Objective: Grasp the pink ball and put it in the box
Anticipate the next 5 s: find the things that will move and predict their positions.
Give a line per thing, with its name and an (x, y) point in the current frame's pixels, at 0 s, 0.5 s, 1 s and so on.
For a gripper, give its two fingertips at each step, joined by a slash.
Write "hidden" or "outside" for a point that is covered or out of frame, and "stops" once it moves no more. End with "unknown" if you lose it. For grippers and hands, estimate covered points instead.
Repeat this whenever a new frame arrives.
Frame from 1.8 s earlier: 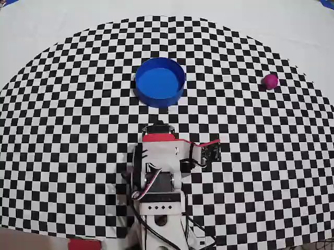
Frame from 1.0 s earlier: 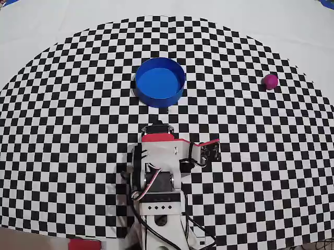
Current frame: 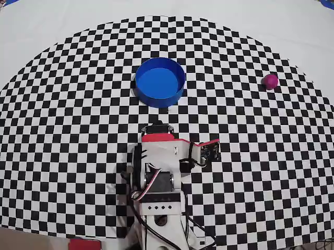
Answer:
gripper: (162, 111)/(162, 111) (162, 111)/(162, 111) (162, 111)/(162, 111) (162, 111)/(162, 111) (162, 106)/(162, 106) (160, 80)/(160, 80) (163, 65)/(163, 65) (166, 72)/(166, 72) (168, 70)/(167, 70) (168, 69)/(163, 69) (167, 68)/(139, 69)

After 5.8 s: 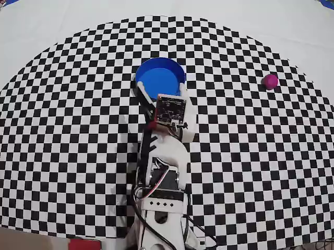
gripper: (181, 69)/(152, 68) (202, 72)/(174, 67) (217, 75)/(189, 67) (230, 78)/(203, 69) (244, 85)/(218, 73) (252, 91)/(227, 77) (260, 95)/(235, 80) (262, 97)/(238, 81) (262, 99)/(238, 83) (262, 98)/(239, 83) (267, 91)/(245, 76)

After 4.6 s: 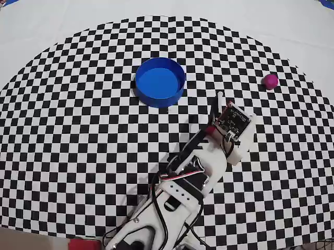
gripper: (263, 97)/(240, 82) (268, 90)/(245, 76) (271, 86)/(250, 73) (274, 83)/(254, 70) (278, 78)/(258, 66) (280, 77)/(261, 65) (281, 75)/(263, 63) (283, 79)/(265, 67) (287, 77)/(269, 65) (290, 77)/(273, 65) (292, 75)/(275, 63)

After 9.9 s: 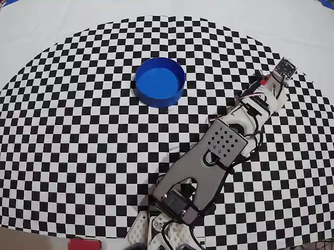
gripper: (294, 73)/(278, 62) (294, 73)/(278, 62) (294, 73)/(288, 68) (294, 73)/(288, 68) (295, 71)/(289, 66) (299, 66)/(292, 61) (301, 61)/(294, 56) (306, 59)/(298, 53) (309, 60)/(301, 53) (313, 62)/(305, 55) (312, 64)/(304, 57)

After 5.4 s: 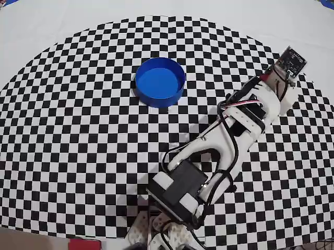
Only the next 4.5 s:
gripper: (305, 60)/(296, 54) (280, 43)/(271, 38) (248, 29)/(238, 26) (230, 28)/(220, 25) (211, 27)/(201, 25) (193, 30)/(182, 29) (188, 34)/(178, 33) (182, 39)/(171, 38) (180, 37)/(169, 37) (175, 41)/(165, 41)

